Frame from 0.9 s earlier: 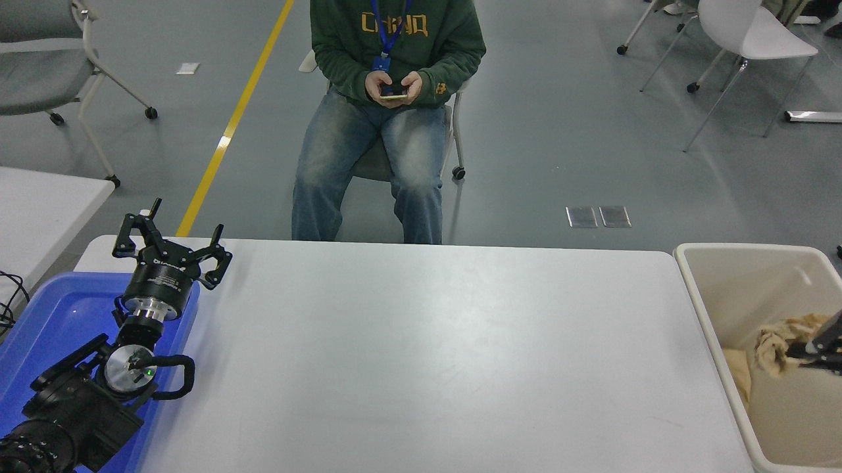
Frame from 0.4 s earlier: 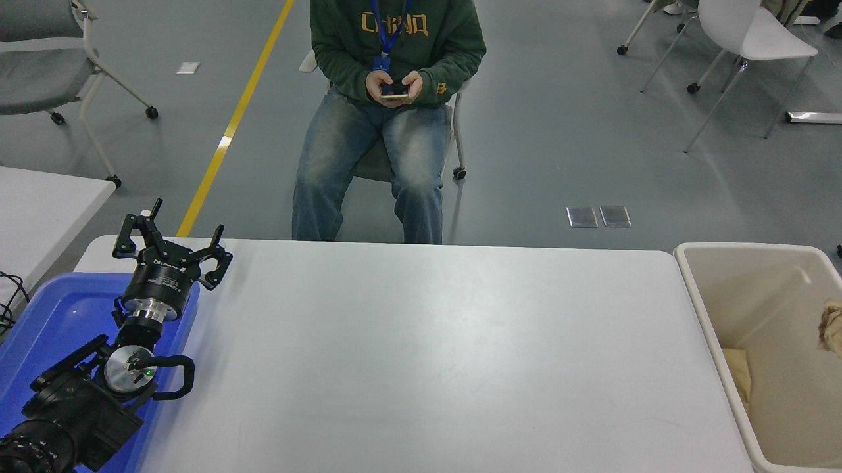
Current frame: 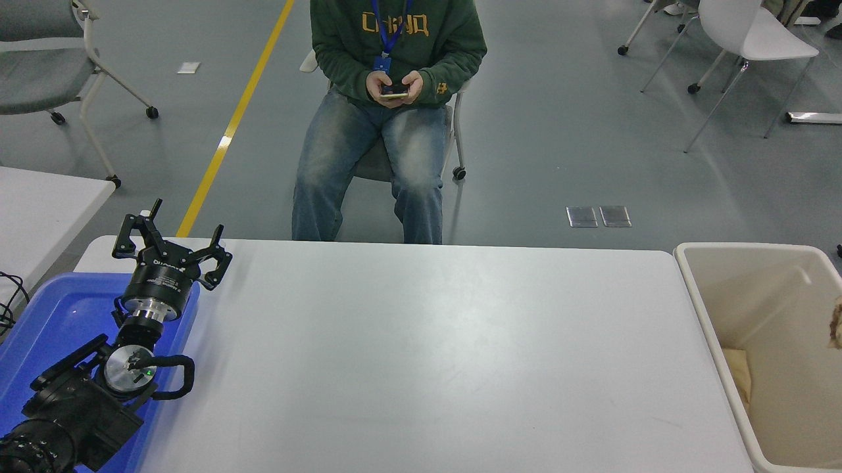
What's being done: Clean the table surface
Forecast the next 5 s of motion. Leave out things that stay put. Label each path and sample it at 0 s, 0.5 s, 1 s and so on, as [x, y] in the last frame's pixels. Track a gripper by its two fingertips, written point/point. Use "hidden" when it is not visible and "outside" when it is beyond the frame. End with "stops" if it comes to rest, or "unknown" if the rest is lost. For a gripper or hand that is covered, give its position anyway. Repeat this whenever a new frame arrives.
crumpled brown paper: [839, 325] hidden hidden [831, 277] [807, 298] [789, 301] hidden hidden hidden hidden hidden
robot's right gripper: outside outside outside outside [796, 300]/[796, 300] [771, 304]/[771, 304] [758, 287]/[787, 332] [764, 273]/[786, 321] [698, 230]/[705, 277] [615, 197]/[620, 243] [539, 211]/[545, 254]

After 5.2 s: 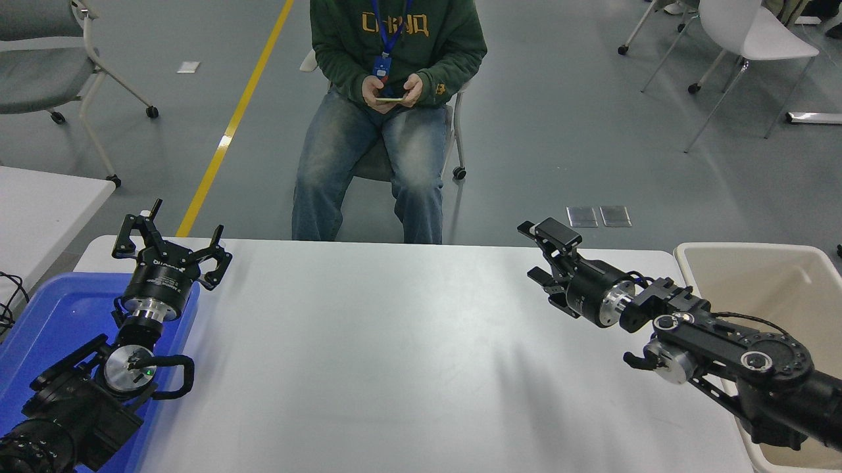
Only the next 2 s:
robot's right gripper: [518, 221]/[524, 262] [516, 223]/[520, 264] [508, 219]/[509, 261] [528, 195]/[516, 240] [547, 191]/[517, 235]

